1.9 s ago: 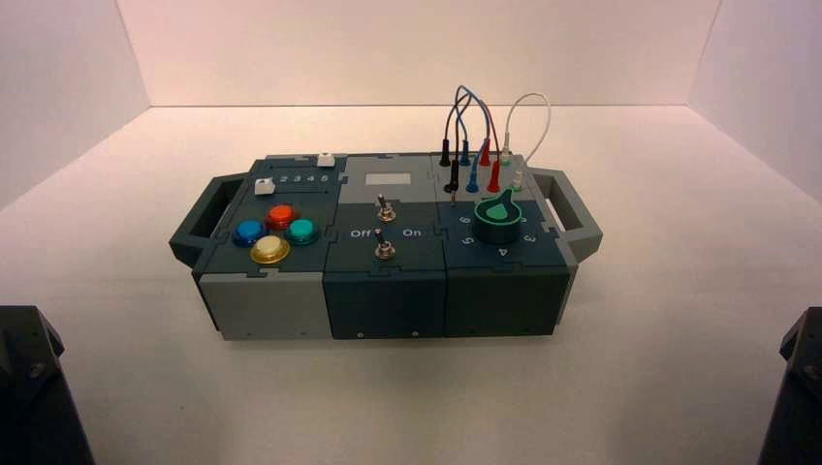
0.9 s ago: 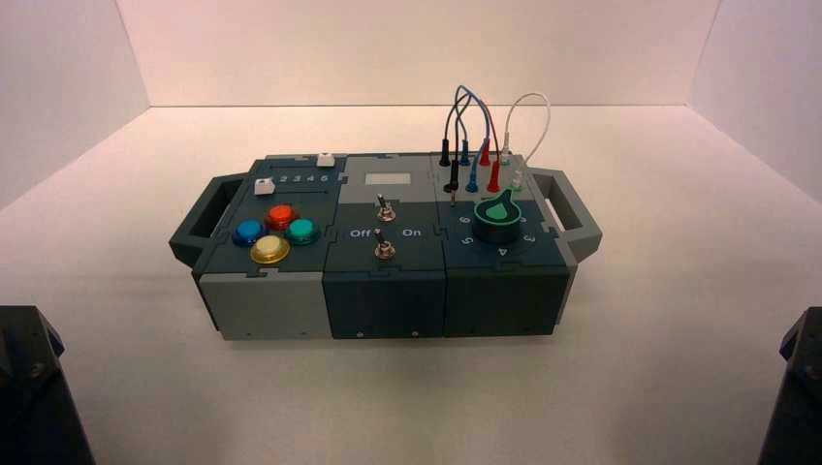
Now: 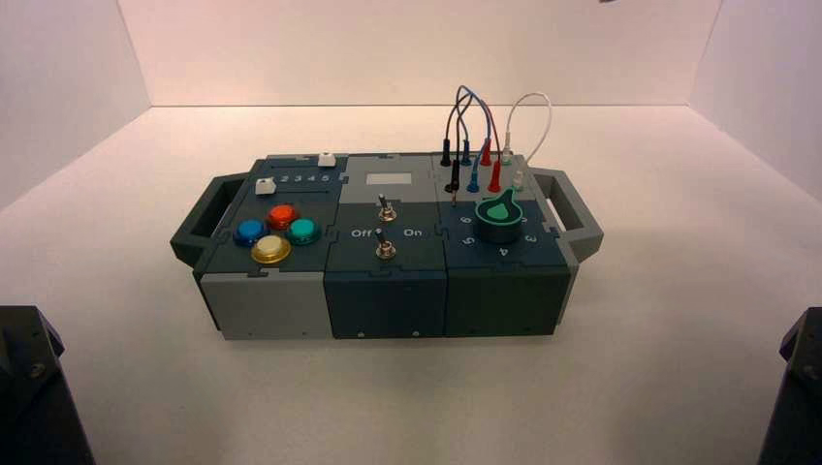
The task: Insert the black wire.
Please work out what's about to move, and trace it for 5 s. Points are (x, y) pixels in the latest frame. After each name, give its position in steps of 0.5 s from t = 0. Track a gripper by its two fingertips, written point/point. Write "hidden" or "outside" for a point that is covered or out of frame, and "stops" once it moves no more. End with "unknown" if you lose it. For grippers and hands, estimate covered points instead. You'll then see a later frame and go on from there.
robot's left gripper: outside (227, 31)/(227, 31) (241, 70)/(241, 70) (248, 79)/(249, 79) (249, 74)/(250, 74) (250, 73)/(251, 73) (252, 74)/(252, 74) (255, 68)/(255, 68) stops
robot's right gripper: outside (538, 32)/(563, 37) (481, 105)/(531, 113) (433, 149)/(493, 153) (430, 167)/(490, 168) (436, 172)/(494, 171) (429, 174)/(485, 173) (426, 176)/(481, 175) (449, 176)/(465, 175) (449, 160)/(465, 159) (435, 158)/(451, 157)

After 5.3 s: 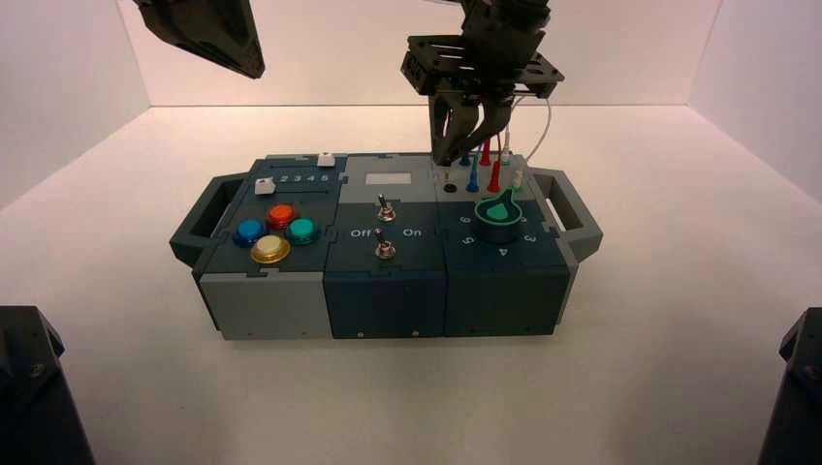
robot's right gripper: (435, 154)/(451, 153) (438, 157)/(454, 156) (439, 161)/(455, 159) (440, 167)/(455, 164) (439, 168)/(455, 166) (443, 172)/(459, 169) (444, 176)/(460, 173) (436, 180)/(452, 177) (430, 187)/(445, 183) (428, 189)/(444, 184) (418, 180)/(451, 170)

